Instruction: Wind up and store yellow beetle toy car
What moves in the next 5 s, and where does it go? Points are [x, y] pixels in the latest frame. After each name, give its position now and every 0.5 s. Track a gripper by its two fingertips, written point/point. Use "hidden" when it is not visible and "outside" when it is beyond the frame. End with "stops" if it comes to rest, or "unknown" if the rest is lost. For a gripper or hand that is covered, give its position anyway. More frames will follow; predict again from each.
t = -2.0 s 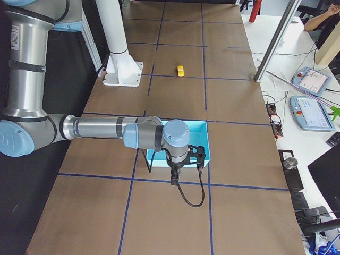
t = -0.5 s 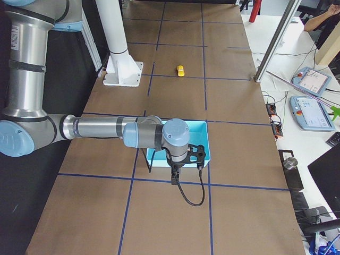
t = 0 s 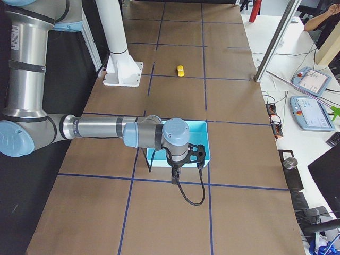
robot's left gripper: outside outside/[189, 0] [197, 9]/[190, 14] [194, 26]/[184, 29] [187, 37]/[176, 39] [184, 46]/[173, 46] [187, 53]/[175, 53] [188, 61]/[177, 61] [188, 64]/[177, 65] [186, 67]/[174, 67] [185, 68]/[174, 68]

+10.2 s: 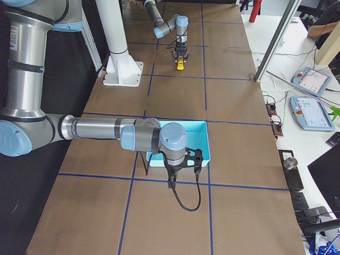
yellow beetle toy car: [180, 65] [181, 62] [181, 59] [181, 54] [180, 57] [179, 83] [178, 105] [178, 112] [178, 118] hidden hidden
robot's left gripper: [183, 65]/[177, 65] [182, 63]/[177, 62] [183, 59]/[178, 59] [183, 52]/[178, 52] [186, 46]/[177, 45] [187, 44]/[177, 43] [188, 37]/[178, 36] [187, 27]/[177, 27] [191, 16]/[183, 18] [193, 7]/[188, 10] [194, 1]/[190, 5]
robot's right gripper: [175, 164]/[173, 183] [175, 164]/[173, 183] [175, 164]/[173, 183] [175, 164]/[173, 183] [176, 163]/[174, 183] [176, 163]/[174, 183] [176, 163]/[174, 183] [176, 163]/[174, 183] [177, 161]/[175, 181] [180, 155]/[179, 174] [183, 136]/[185, 154]

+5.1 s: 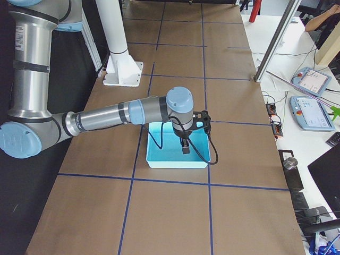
robot's left gripper: outside/[191, 5] outside/[190, 2] outside stops
robot's right gripper: [183, 133]/[186, 151] [185, 110]/[192, 126] [184, 91]/[194, 104] [178, 91]/[189, 102] [174, 97]/[188, 104] [169, 104]/[184, 106] [166, 113]/[181, 112] [171, 112]/[185, 111] [171, 115]/[185, 114] [168, 118]/[182, 117] [168, 120]/[181, 120]

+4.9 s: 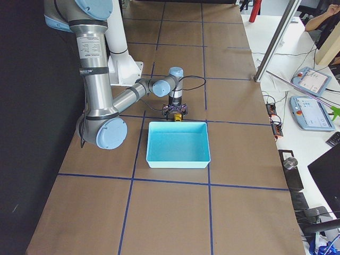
yellow beetle toy car: [178, 118] [178, 118] [178, 118] [182, 117] [185, 116] [182, 125] [180, 134] [178, 143] [177, 147] stops
robot's right gripper: [168, 120]/[181, 120] [170, 122]/[181, 121] [174, 121]/[181, 121] [178, 116]/[185, 116] [181, 116]/[188, 115] [175, 131]/[183, 131] [174, 140]/[181, 140] [173, 143]/[181, 143] [171, 141]/[182, 142] [170, 137]/[185, 138] [180, 138]/[197, 142]

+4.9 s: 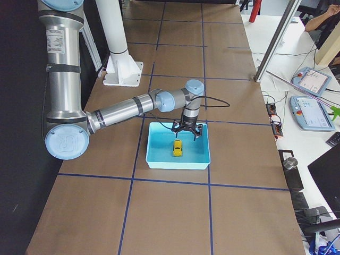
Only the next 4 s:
robot's right gripper: [178, 137]/[194, 140] [182, 145]/[198, 155] [181, 148]/[188, 166] [182, 152]/[180, 170] [184, 154]/[182, 172] [183, 155]/[182, 174] stops

